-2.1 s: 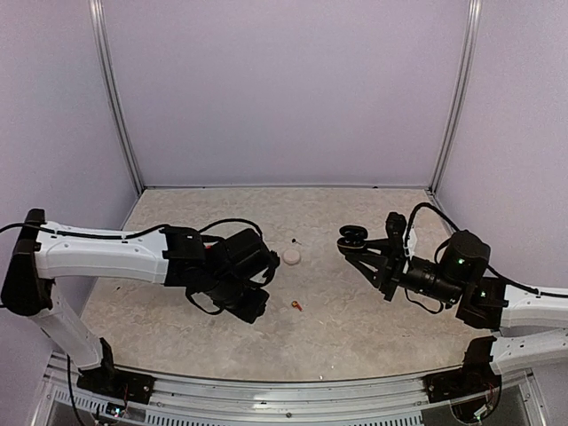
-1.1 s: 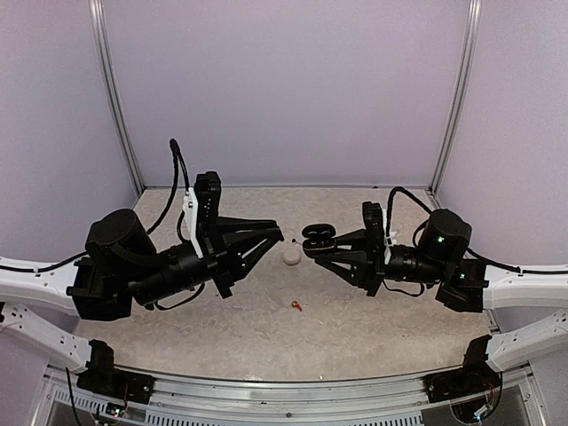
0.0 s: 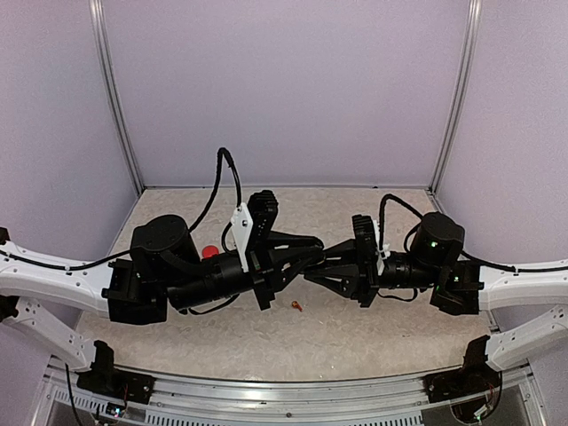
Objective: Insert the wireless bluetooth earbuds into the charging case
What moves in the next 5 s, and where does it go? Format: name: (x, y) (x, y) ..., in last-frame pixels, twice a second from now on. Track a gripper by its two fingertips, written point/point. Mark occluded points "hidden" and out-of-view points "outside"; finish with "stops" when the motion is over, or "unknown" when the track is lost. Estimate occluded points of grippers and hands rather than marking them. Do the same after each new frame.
robot's left gripper: (316, 243)/(320, 250) (315, 241)/(319, 248) (314, 244)/(318, 250) (316, 247)/(320, 252) (312, 247)/(316, 253) (313, 252)/(316, 258) (314, 257)/(317, 263) (313, 257)/(316, 263) (309, 253)/(316, 265) (304, 249)/(314, 268) (285, 259)/(295, 279)
robot's right gripper: (306, 274)/(306, 262) (306, 274)/(306, 262) (306, 274)/(306, 261) (306, 278)/(306, 266) (308, 276)/(308, 264) (308, 275)/(309, 263) (308, 281)/(308, 269) (308, 281)/(308, 269) (308, 279)/(308, 267) (309, 275)/(309, 263) (316, 266)/(317, 254)

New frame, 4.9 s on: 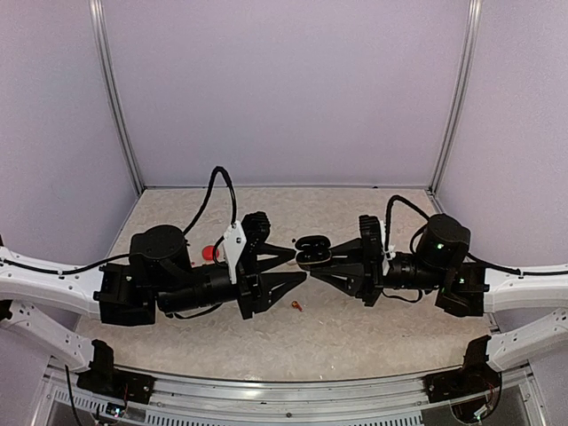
black charging case: (313, 251) (315, 256) (310, 264) (306, 269) (309, 267) (325, 256) (337, 247) (338, 247) (338, 247) (338, 247) (342, 244)
black earbud: (320, 255) (322, 259) (320, 267) (316, 272) (318, 270) (332, 258) (344, 249) (345, 249) (345, 249) (345, 249) (349, 247)
black earbud: (186, 242) (186, 242) (186, 242) (186, 242) hidden hidden (186, 242) (186, 242) (186, 242) (186, 242) (203, 248)
robot's left gripper: (294, 253)/(305, 275) (282, 261)/(291, 283) (287, 237)/(305, 275) (291, 230)/(312, 264) (290, 229)/(312, 263) (237, 186)/(270, 200) (161, 211)/(183, 194) (164, 234)/(179, 224) (176, 246)/(186, 240) (180, 242)/(184, 240) (193, 237)/(198, 236)
robot's right gripper: (312, 272)/(312, 259) (316, 273)/(316, 259) (312, 284)/(311, 271) (307, 288)/(306, 274) (306, 288)/(306, 275) (326, 271)/(327, 259) (334, 263)/(336, 252) (336, 262)/(338, 251) stops

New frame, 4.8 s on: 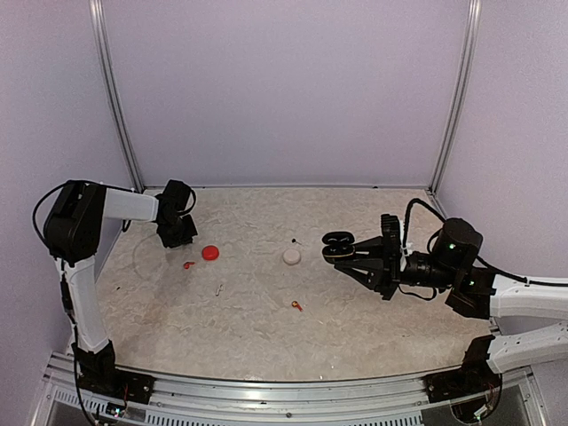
black charging case: (338, 247) (347, 241) (347, 243) (346, 245) (347, 245) (349, 245) stops
black earbud: (345, 249) (354, 244) (354, 245) (353, 248) (354, 248) (356, 247) stops
black earbud: (187, 241) (221, 256) hidden hidden hidden (233, 325) stops
robot's left gripper: (184, 241)/(188, 240) (217, 244)/(222, 244) (235, 308)/(239, 311) (231, 316)/(241, 327) (228, 312)/(241, 320) (228, 317)/(239, 320) (229, 322)/(238, 325) stops
robot's right gripper: (337, 263)/(338, 252) (344, 258)/(346, 247) (344, 260)/(345, 249) (344, 261)/(345, 250) (343, 262)/(345, 252) (347, 260)/(348, 249) stops

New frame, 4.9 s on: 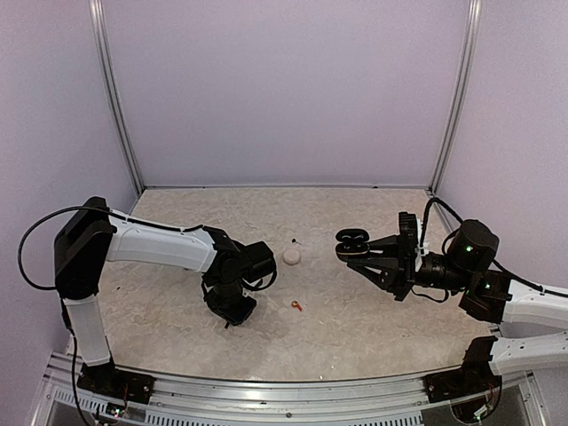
black charging case: (352, 244) (352, 244) (352, 244) (352, 242) (352, 236) (343, 226) (337, 225) stops
black earbud: (359, 247) (359, 247) (359, 247) (359, 245) (359, 239) (350, 229) (344, 227) stops
black earbud: (229, 324) (229, 324) (229, 324) (237, 291) (255, 210) (296, 215) (316, 220) (326, 222) (328, 224) stops
robot's left gripper: (230, 319)/(237, 324) (229, 319)/(237, 324) (229, 320)/(235, 324) (244, 273)/(250, 276) (249, 196)/(255, 198) (292, 198)/(298, 203) (314, 212)/(319, 217) (322, 214)/(327, 220) (322, 212)/(327, 218) (322, 214)/(328, 219) (323, 218)/(329, 225)
robot's right gripper: (350, 261)/(351, 250) (350, 261)/(351, 250) (350, 261)/(351, 250) (350, 259)/(351, 249) (349, 252)/(351, 242) (338, 245)/(340, 234) (330, 241)/(333, 232) stops

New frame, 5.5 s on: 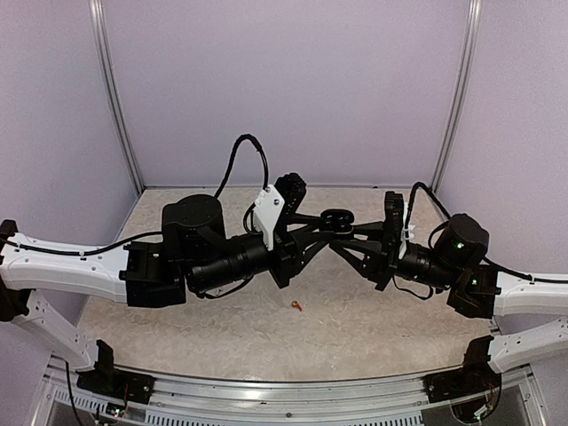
black charging case: (337, 225) (340, 221) (341, 225) (334, 239) (328, 248) (326, 252) (325, 253) (329, 243) (338, 219) (341, 225) (341, 234)
black earbud: (344, 228) (347, 224) (348, 227) (341, 241) (336, 251) (334, 253) (334, 253) hidden hidden hidden hidden
black earbud: (329, 227) (332, 224) (333, 228) (326, 243) (321, 253) (319, 256) (319, 256) hidden hidden hidden hidden
robot's left gripper: (322, 223)/(332, 236) (312, 228)/(331, 253) (274, 219)/(304, 259) (290, 233)/(309, 282) (307, 241)/(321, 292) (311, 242)/(322, 296) (311, 242)/(321, 296) (303, 234)/(317, 291) (271, 207)/(298, 238) (249, 214)/(279, 228) (238, 219)/(268, 230)
robot's right gripper: (332, 241)/(335, 231) (334, 237)/(338, 228) (337, 244)/(339, 233) (332, 261)/(331, 248) (327, 269)/(325, 256) (326, 272)/(323, 259) (325, 269)/(323, 256) (324, 261)/(323, 250) (340, 220)/(343, 215) (341, 231)/(344, 231) (339, 240)/(342, 241)

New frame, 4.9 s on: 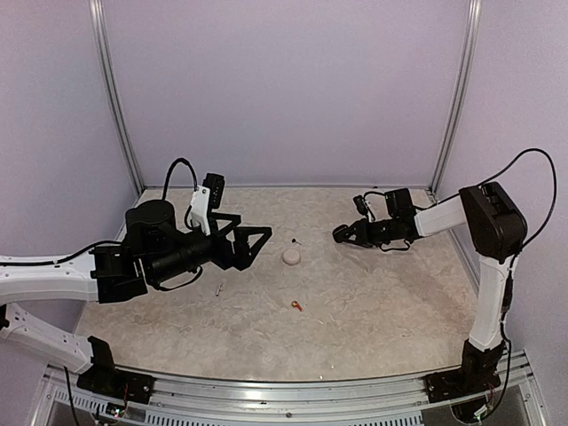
round pale pink charging case: (291, 256) (291, 256) (291, 256) (291, 256) (291, 256) (291, 257) (293, 263) (292, 271) (292, 277) (293, 274) (296, 248)
robot's left gripper: (239, 218)/(269, 230) (231, 219)/(261, 226) (234, 230)/(264, 238) (263, 231)/(285, 249) (271, 233)/(280, 255) (283, 248)/(289, 270) (290, 261)/(294, 283) (285, 273)/(289, 295) (291, 268)/(294, 290) (292, 274)/(294, 290) (298, 233)/(307, 251)
robot's right gripper: (340, 238)/(343, 239) (339, 241)/(346, 243) (348, 227)/(360, 230) (368, 199)/(390, 195) (380, 201)/(398, 196) (381, 199)/(397, 193) (381, 200)/(397, 194) (380, 201)/(396, 194) (380, 201)/(395, 194) (381, 200)/(394, 195) (370, 204)/(380, 201)

